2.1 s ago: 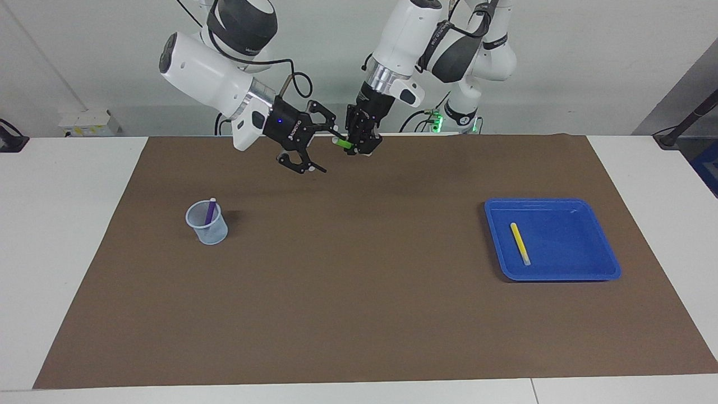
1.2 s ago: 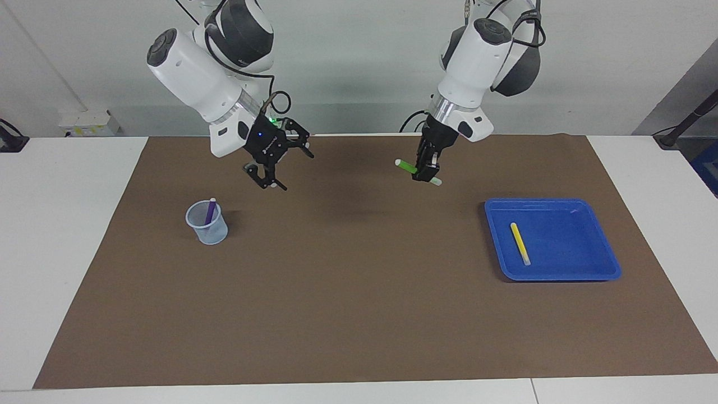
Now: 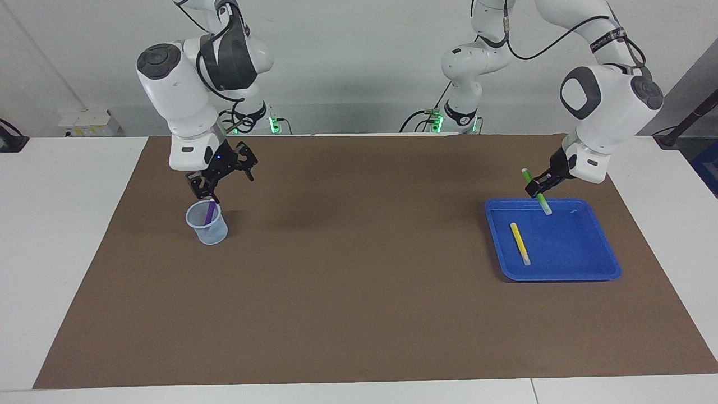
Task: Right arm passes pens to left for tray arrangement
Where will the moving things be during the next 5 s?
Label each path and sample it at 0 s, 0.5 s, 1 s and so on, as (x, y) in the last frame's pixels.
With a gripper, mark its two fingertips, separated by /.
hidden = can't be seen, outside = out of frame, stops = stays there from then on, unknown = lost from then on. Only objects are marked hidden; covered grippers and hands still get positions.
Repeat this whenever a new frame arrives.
green pen: (536, 192) (550, 223) (551, 236) (549, 240) stops
robot's left gripper: (531, 196)/(536, 194) (545, 227)/(550, 225) (549, 242)/(555, 242) (544, 243)/(550, 243) (542, 242)/(553, 242) (542, 237)/(571, 236) (549, 229)/(575, 222) (546, 228)/(565, 216) (537, 229)/(557, 216) (533, 226)/(553, 214) (524, 226)/(546, 214)
robot's right gripper: (219, 200)/(250, 180) (214, 206)/(244, 187) (205, 205)/(237, 190) (205, 204)/(237, 193) (189, 202)/(221, 191) (190, 202)/(219, 191) (197, 202)/(217, 195) (202, 203)/(215, 198) (194, 204)/(219, 195) (197, 207)/(214, 201) (199, 207)/(212, 202)

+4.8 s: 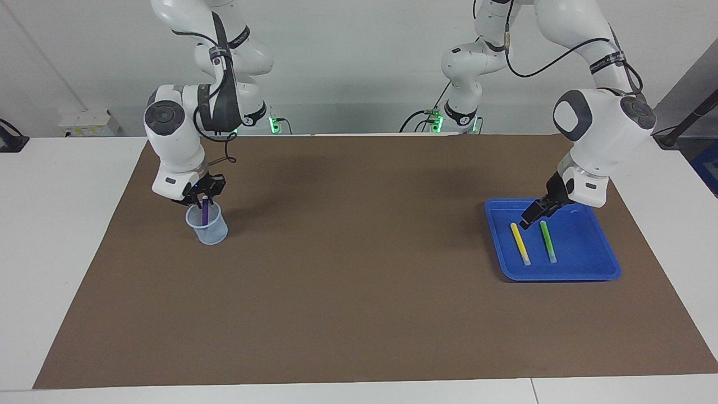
purple pen: (205, 218) (206, 218) (207, 218) (208, 217) (207, 216) (201, 209) (208, 197) (231, 190) (270, 181) (302, 171) (320, 166)
robot's left gripper: (526, 226)/(547, 215) (520, 223)/(542, 211) (517, 221)/(539, 210) (495, 217)/(512, 200) (458, 214)/(471, 192) (426, 207)/(434, 182) (410, 206)/(414, 180) (398, 208)/(397, 182) (385, 203)/(382, 177) (348, 185)/(345, 162) (328, 171)/(327, 149)
robot's right gripper: (200, 206)/(211, 203) (199, 207)/(213, 202) (201, 206)/(212, 202) (202, 205)/(208, 203) (197, 201)/(204, 198) (189, 193)/(195, 190) (195, 185)/(202, 181) (216, 174)/(223, 171) (255, 166)/(261, 162) (287, 159)/(292, 153) (302, 154)/(307, 148)

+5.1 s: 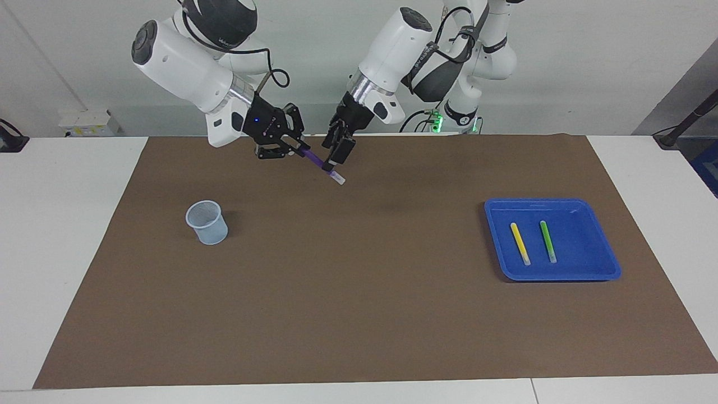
purple pen: (322, 165) (326, 164) (328, 164) (329, 163) (330, 162) (333, 163) (347, 170) (360, 177) (397, 182) (473, 182) (526, 182)
robot's left gripper: (326, 169)/(325, 147) (315, 161)/(314, 142) (320, 165)/(318, 148) (321, 167)/(320, 153) (323, 165)/(322, 154) (324, 164)/(324, 159) (323, 165)/(323, 161) (339, 173)/(338, 169) (390, 188)/(390, 183) (468, 184)/(471, 180) (523, 180)/(527, 178)
robot's right gripper: (303, 154)/(308, 148) (309, 153)/(313, 147) (309, 153)/(313, 146) (309, 153)/(314, 146) (311, 152)/(315, 146) (311, 152)/(315, 146) (310, 154)/(314, 148) (309, 156)/(314, 148) (283, 171)/(307, 141) (241, 179)/(271, 153) (193, 179)/(231, 158)

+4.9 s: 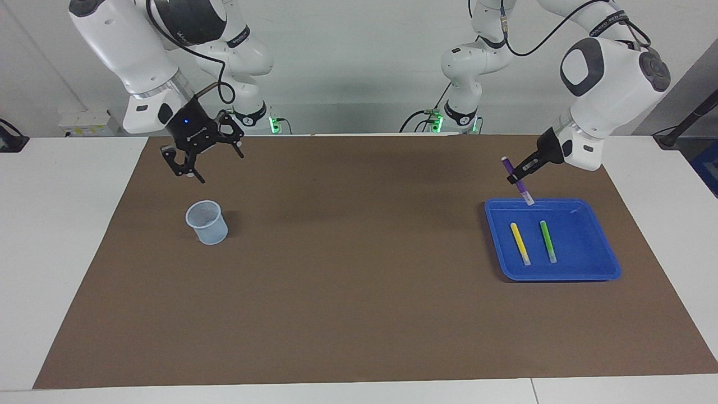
purple pen: (517, 181) (555, 186) (584, 203) (588, 228) (585, 243) (585, 249) stops
robot's left gripper: (512, 181)/(516, 178) (551, 179)/(556, 178) (579, 197)/(585, 196) (584, 223)/(591, 223) (582, 240)/(588, 240) (582, 244)/(587, 244) (575, 246)/(586, 246) (570, 242)/(600, 241) (582, 216)/(614, 214) (575, 179)/(608, 177) (571, 136)/(605, 134)
robot's right gripper: (204, 180)/(240, 157) (171, 179)/(212, 160) (152, 178)/(195, 162) (130, 176)/(177, 162) (129, 169)/(177, 159) (129, 165)/(177, 157) (123, 165)/(171, 157) stops

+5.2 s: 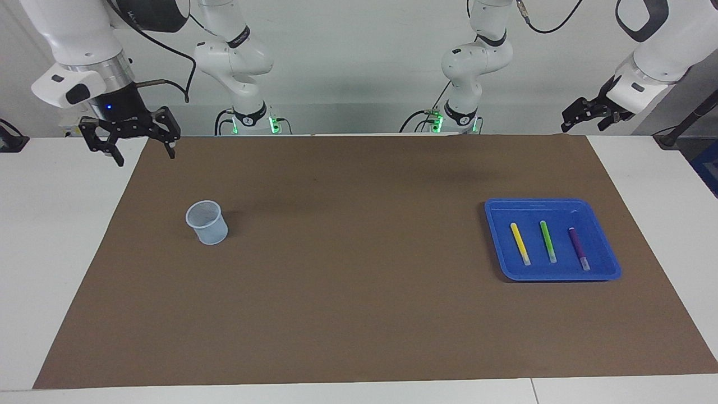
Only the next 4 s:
robot's left gripper: (567, 128)/(601, 126) (567, 144)/(602, 142) (562, 166)/(596, 161) (561, 163)/(595, 158) (560, 156)/(594, 151) stops

